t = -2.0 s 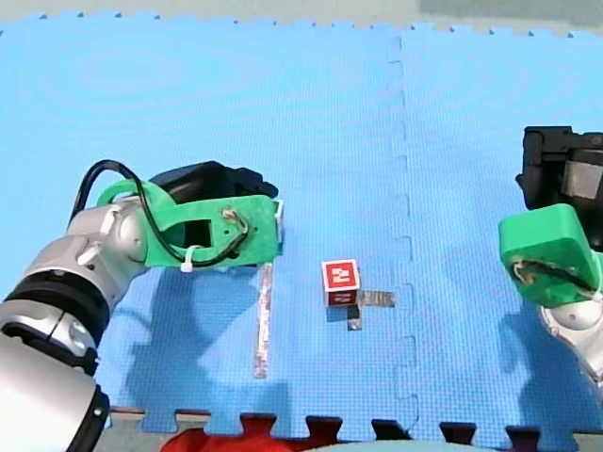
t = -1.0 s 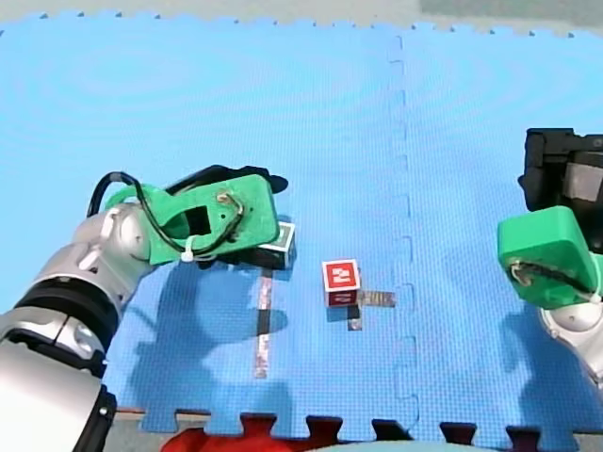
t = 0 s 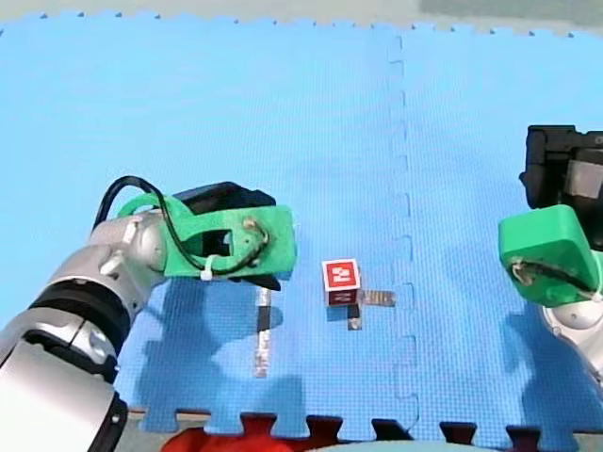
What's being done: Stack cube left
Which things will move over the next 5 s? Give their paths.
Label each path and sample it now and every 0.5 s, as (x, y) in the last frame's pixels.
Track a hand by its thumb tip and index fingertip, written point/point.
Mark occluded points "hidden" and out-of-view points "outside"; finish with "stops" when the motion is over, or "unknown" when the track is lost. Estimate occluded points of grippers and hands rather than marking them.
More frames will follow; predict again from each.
green cube with white markers: (278, 244) (277, 244) (280, 254) (281, 258) (281, 258) (281, 258) (281, 258) (281, 258) (281, 258) hidden hidden
left robot hand: (280, 287)/(277, 207) (266, 283)/(272, 214) (261, 281)/(268, 234) (261, 282)/(272, 232) (262, 284)/(278, 208) (263, 283)/(279, 196) (265, 281)/(280, 193) (270, 281)/(286, 192) (276, 282)/(294, 194) (280, 283)/(296, 221) (283, 282)/(302, 239)

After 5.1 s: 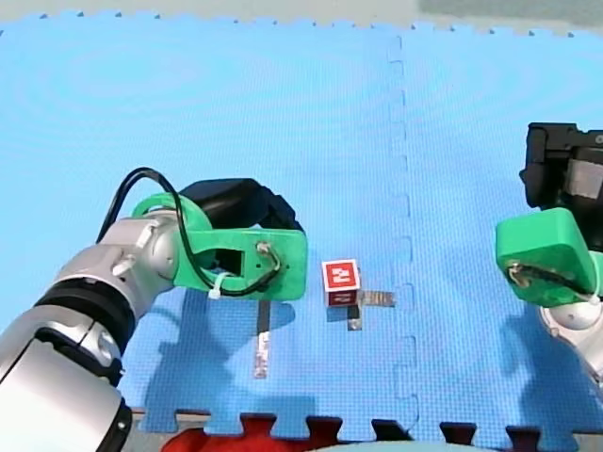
green cube with white markers: hidden hidden hidden (279, 255) (276, 244) (280, 222) (286, 200) (301, 195) (318, 201) (328, 207) (335, 219)
left robot hand: (284, 282)/(303, 240) (285, 280)/(306, 245) (285, 279)/(308, 247) (278, 272)/(302, 241) (275, 262)/(298, 229) (281, 242)/(304, 206) (290, 225)/(311, 184) (304, 220)/(327, 180) (321, 224)/(347, 186) (332, 230)/(357, 194) (339, 241)/(365, 207)

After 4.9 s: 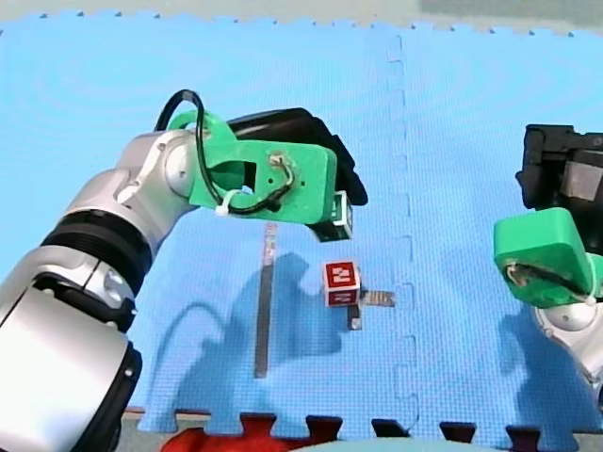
green cube with white markers: (334, 216) (341, 232) (342, 244) (340, 256) (341, 258) (342, 258) (337, 259) (339, 259) (341, 259) (338, 262) (334, 264)
left robot hand: (337, 238)/(363, 203) (346, 252)/(372, 220) (348, 262)/(372, 233) (347, 272)/(370, 246) (348, 273)/(370, 247) (349, 272)/(372, 248) (344, 273)/(367, 249) (346, 273)/(368, 249) (349, 273)/(370, 249) (345, 278)/(367, 252) (342, 282)/(364, 255)

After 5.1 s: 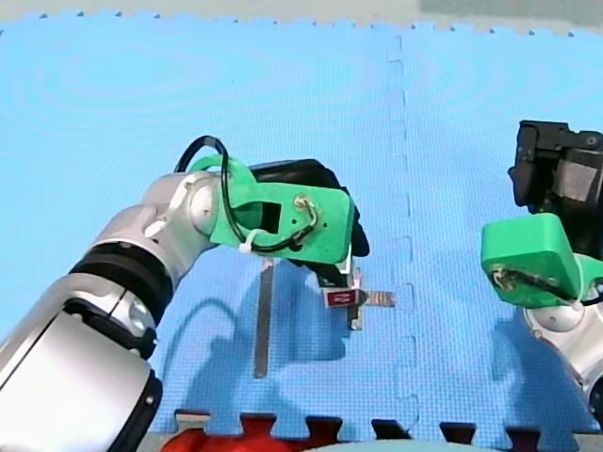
left robot hand: (342, 282)/(364, 255) (345, 284)/(366, 254) (348, 284)/(369, 254) (358, 274)/(385, 231) (366, 268)/(396, 209) (361, 272)/(393, 201) (304, 200)/(333, 107) (263, 162)/(280, 62) (240, 151)/(241, 95) (183, 149)/(188, 106) (163, 154)/(171, 113)
right robot hand: (512, 171)/(533, 166) (511, 172)/(532, 167) (509, 175)/(531, 169) (508, 172)/(530, 166) (507, 171)/(529, 166) (506, 172)/(528, 167) (512, 179)/(534, 173) (516, 190)/(538, 184) (530, 204)/(552, 199) (555, 214)/(577, 208) (562, 218)/(583, 213)

